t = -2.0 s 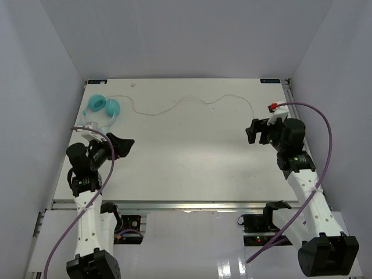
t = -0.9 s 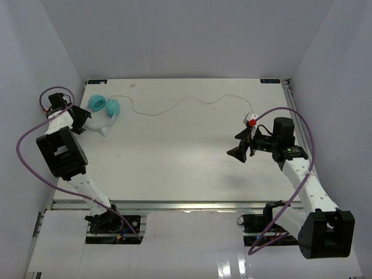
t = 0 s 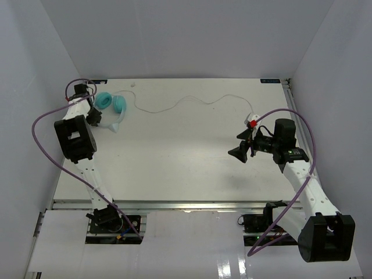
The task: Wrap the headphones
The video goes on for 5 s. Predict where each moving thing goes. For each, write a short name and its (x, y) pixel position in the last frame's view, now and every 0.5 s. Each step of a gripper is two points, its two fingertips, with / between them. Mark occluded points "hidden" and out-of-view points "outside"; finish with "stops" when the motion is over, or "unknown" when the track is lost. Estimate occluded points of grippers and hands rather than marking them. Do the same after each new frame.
teal cat-ear headphones: (109, 109) (176, 138) (176, 142) (176, 142) (176, 142) (165, 133) (169, 134) (171, 137) (173, 140) (179, 141) (187, 144)
thin white headphone cable: (184, 99) (215, 103) (216, 107) (216, 108) (216, 108) (216, 109) (214, 110) (212, 114) (211, 113) (208, 117) (203, 124)
robot's left gripper: (97, 125)/(99, 124) (154, 137)/(156, 137) (152, 143)/(159, 144) (150, 144)/(158, 145) (152, 145)/(155, 145) (144, 137)/(146, 137) (144, 127)/(147, 128) (148, 133)/(150, 133) (147, 137)/(149, 137) (158, 136)/(160, 136) (167, 135)/(169, 136)
robot's right gripper: (228, 151)/(236, 137) (229, 151)/(237, 136) (229, 150)/(238, 136) (230, 150)/(239, 136) (231, 149)/(240, 135) (231, 157)/(237, 140) (209, 133)/(211, 113) (194, 132)/(195, 113) (195, 113)/(195, 113) (178, 98)/(178, 97) (175, 108)/(175, 106)

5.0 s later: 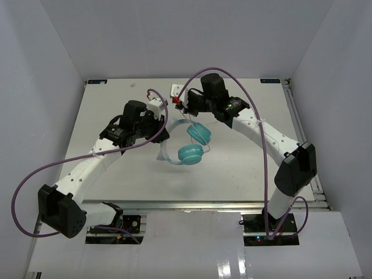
teal cat-ear headphones: (187, 144) (188, 147) (189, 148) (187, 143) (185, 138) (185, 135) (187, 131) (188, 126) (191, 122) (191, 124) (189, 139)
thin white headphone cable: (203, 124) (202, 121) (200, 123) (200, 120) (203, 118) (204, 117) (205, 117) (206, 117) (207, 117) (207, 117) (206, 114)
robot's left gripper: (167, 135)/(169, 136) (169, 137)/(171, 138) (172, 142)/(174, 143) (166, 137)/(168, 137) (166, 130)/(168, 131) (163, 129)/(165, 130) (165, 123)/(167, 124) (168, 118)/(170, 119) (174, 114)/(175, 115) (175, 114)/(176, 115) (172, 129)/(174, 130)
robot's right gripper: (175, 108)/(175, 106) (175, 108)/(175, 108) (167, 107)/(167, 107) (165, 107)/(165, 107) (172, 101)/(172, 101) (181, 98)/(182, 97) (179, 107)/(180, 106) (177, 109)/(178, 107) (176, 113)/(176, 108) (172, 113)/(172, 113) (187, 87)/(187, 87)

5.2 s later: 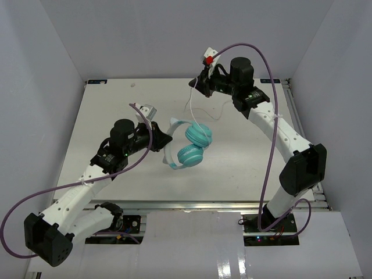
teal cat-ear headphones: (188, 145) (194, 149) (192, 146) (185, 148) (184, 150) (184, 149) (182, 146) (181, 142) (181, 142) (181, 145) (181, 140)
thin white headphone cable: (206, 112) (202, 115) (205, 116) (201, 125) (202, 126) stops
robot's left gripper: (170, 136)/(172, 137) (176, 143)/(178, 144) (178, 138)/(179, 139) (163, 141)/(165, 142) (163, 147)/(166, 148) (163, 144)/(165, 144) (159, 143)/(162, 143) (155, 142)/(157, 141) (158, 137)/(160, 137) (157, 141)/(159, 141) (158, 131)/(161, 131)
robot's right gripper: (189, 83)/(189, 83) (175, 95)/(175, 95) (186, 92)/(186, 92) (202, 104)/(207, 81) (191, 159)/(179, 137) (184, 171)/(176, 150) (190, 163)/(181, 144) (189, 163)/(186, 151) (182, 165)/(178, 143) (211, 123)/(209, 98) (210, 150)/(204, 128)

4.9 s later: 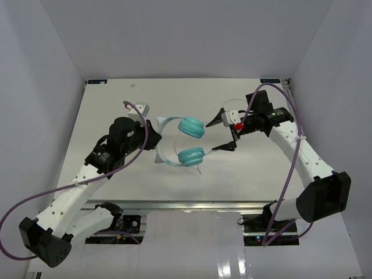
teal cat-ear headphones: (182, 142) (179, 134) (176, 127) (178, 123) (178, 118) (178, 116) (178, 112) (177, 100) (176, 95) (167, 87) (158, 85)
thin white headphone cable: (205, 126) (207, 128) (207, 128) (208, 128) (209, 128) (209, 128) (209, 127) (212, 124) (215, 122) (216, 119) (215, 118)
robot's left gripper: (159, 135)/(161, 136) (155, 129)/(157, 129) (151, 128)/(153, 128) (154, 125)/(156, 125) (154, 121)/(156, 120) (155, 119)/(157, 119) (154, 116)/(157, 116) (154, 105)/(156, 104) (152, 101)/(154, 100) (144, 94)/(147, 93) (134, 92)/(137, 91)
robot's right gripper: (211, 148)/(205, 127) (210, 137)/(210, 116) (209, 154)/(204, 134) (198, 162)/(193, 145) (197, 173)/(190, 154) (197, 173)/(190, 154) (197, 172)/(190, 154) (194, 168)/(190, 156) (194, 165)/(191, 156) (197, 161)/(196, 155) (199, 157)/(199, 157)

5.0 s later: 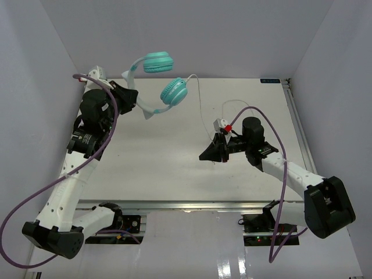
teal cat-ear headphones: (158, 83) (167, 105) (186, 131) (200, 137) (216, 143) (225, 145) (229, 146) (231, 139) (232, 136) (232, 132) (233, 135)
thin white headphone cable: (215, 117) (221, 123) (224, 126) (225, 127) (227, 127) (227, 129) (228, 131) (230, 126) (232, 121) (230, 118) (230, 121)
robot's left gripper: (134, 92)/(137, 91) (143, 107)/(146, 107) (165, 125)/(167, 126) (183, 127)/(185, 128) (199, 132)/(201, 133) (208, 132)/(210, 134) (212, 134)/(213, 135) (212, 127)/(214, 128) (214, 126)/(216, 127) (212, 122)/(214, 123) (215, 122)/(217, 123)
robot's right gripper: (199, 157)/(199, 157) (222, 122)/(222, 122) (221, 100)/(221, 100) (208, 103)/(208, 102) (205, 99)/(205, 99) (204, 98)/(204, 98) (203, 98)/(203, 98) (206, 95)/(206, 95) (203, 94)/(203, 94) (202, 96)/(202, 96) (200, 92)/(201, 91)

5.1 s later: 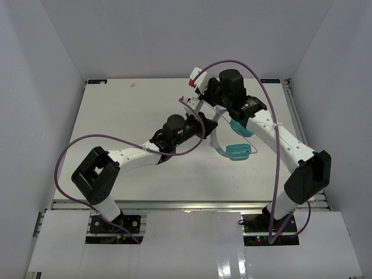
teal cat-ear headphones: (233, 135) (231, 137) (226, 139) (228, 138) (226, 139) (221, 143) (218, 139) (213, 135) (213, 127) (213, 129) (222, 112)
thin white headphone cable: (230, 122) (228, 125) (225, 127) (227, 127) (225, 127) (224, 123) (223, 119) (223, 119) (221, 117) (222, 117) (230, 110)
robot's left gripper: (216, 122)/(218, 123) (213, 123)/(215, 124) (206, 125)/(208, 126) (210, 123)/(212, 124) (208, 126)/(209, 127) (202, 128)/(204, 129) (199, 129)/(200, 130) (191, 129)/(193, 129) (188, 123)/(190, 123) (188, 125)/(190, 125) (196, 108)/(198, 108)
robot's right gripper: (200, 92)/(201, 91) (199, 92)/(199, 92) (200, 92)/(200, 92) (202, 92)/(202, 92) (203, 90)/(203, 90) (209, 91)/(209, 91) (220, 85)/(220, 85) (220, 102)/(220, 102) (219, 101)/(219, 101) (222, 97)/(222, 97) (204, 118)/(204, 118)

